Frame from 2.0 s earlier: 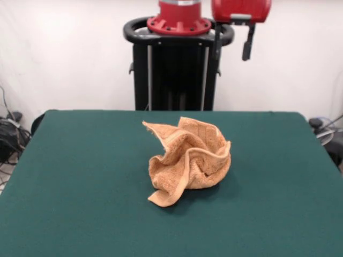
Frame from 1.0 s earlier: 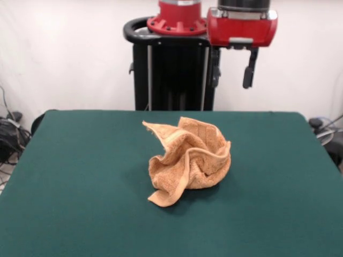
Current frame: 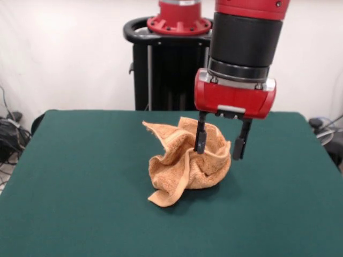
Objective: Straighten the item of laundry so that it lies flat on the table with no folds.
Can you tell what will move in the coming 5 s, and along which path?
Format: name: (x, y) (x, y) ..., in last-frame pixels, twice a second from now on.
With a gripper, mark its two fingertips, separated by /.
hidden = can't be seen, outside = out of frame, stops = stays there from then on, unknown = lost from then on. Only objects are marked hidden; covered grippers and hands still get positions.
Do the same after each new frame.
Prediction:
gripper: (233, 158)/(207, 154) (223, 155)/(197, 149) (215, 152)/(189, 145) (226, 146)/(200, 139) (246, 146)/(220, 139) (235, 147)/(211, 140) (226, 145)/(203, 139) (225, 144)/(202, 138) (236, 139)/(214, 133) (244, 141)/(222, 135) (235, 149)/(213, 143)

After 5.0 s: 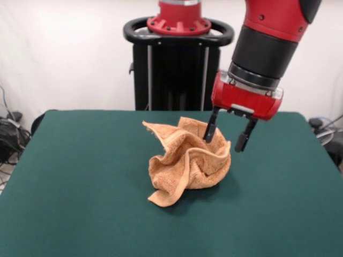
gripper: (235, 149)/(214, 142) (229, 146)/(208, 139) (221, 133)/(200, 125) (215, 132)/(195, 123) (221, 136)/(201, 128) (238, 150)/(217, 143) (251, 173)/(229, 167) (259, 172)/(237, 167) (267, 170)/(245, 165) (244, 175)/(224, 170) (238, 156)/(220, 151)

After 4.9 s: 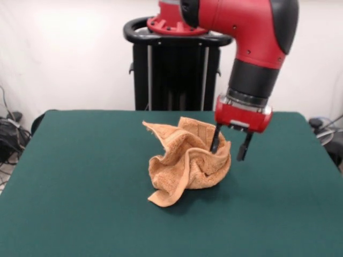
gripper: (237, 159)/(218, 154) (249, 134)/(233, 129) (240, 132)/(224, 126) (235, 132)/(219, 125) (238, 130)/(222, 124) (241, 134)/(224, 127) (233, 148)/(216, 141) (233, 166)/(216, 158) (226, 167)/(208, 158) (227, 164)/(209, 155) (230, 160)/(212, 151)

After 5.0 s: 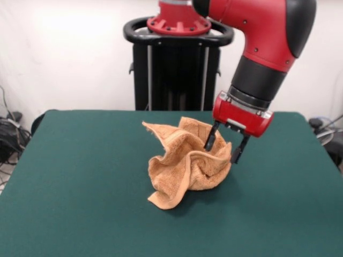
gripper: (230, 160)/(212, 151) (234, 154)/(216, 145) (230, 152)/(212, 143) (227, 153)/(209, 144) (218, 158)/(200, 149) (199, 162)/(182, 153) (200, 159)/(183, 150) (202, 158)/(184, 149) (210, 159)/(192, 150) (242, 159)/(225, 152) (244, 162)/(227, 155)

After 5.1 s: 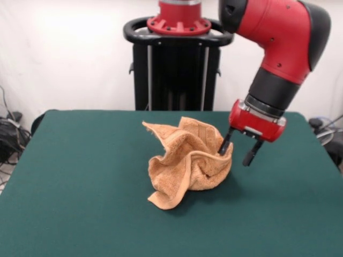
orange towel: (189, 161) (188, 162) (189, 162) (190, 162) (190, 162) (190, 162) (192, 163) (196, 167) (202, 173) (208, 177) (209, 178)
gripper: (242, 162)/(225, 155) (230, 164)/(213, 156) (224, 161)/(217, 158) (228, 160)/(228, 160) (228, 160)/(228, 160) (228, 163)/(228, 163) (233, 166)/(233, 166) (239, 179)/(239, 179) (247, 187)/(247, 187) (253, 189)/(253, 189) (255, 189)/(255, 189)

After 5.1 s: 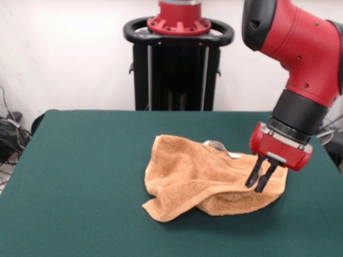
orange towel: (209, 178) (209, 177) (208, 178) (208, 180) (209, 182) (210, 183) (210, 183) (211, 184) (211, 185) (210, 188) (210, 191)
gripper: (254, 189)/(254, 189) (236, 192)/(236, 192) (209, 195)/(209, 195) (222, 199)/(222, 199) (242, 198)/(242, 198) (244, 198)/(244, 198) (245, 197)/(245, 197) (249, 194)/(249, 194) (253, 200)/(253, 200) (234, 224)/(234, 224) (213, 235)/(213, 235)

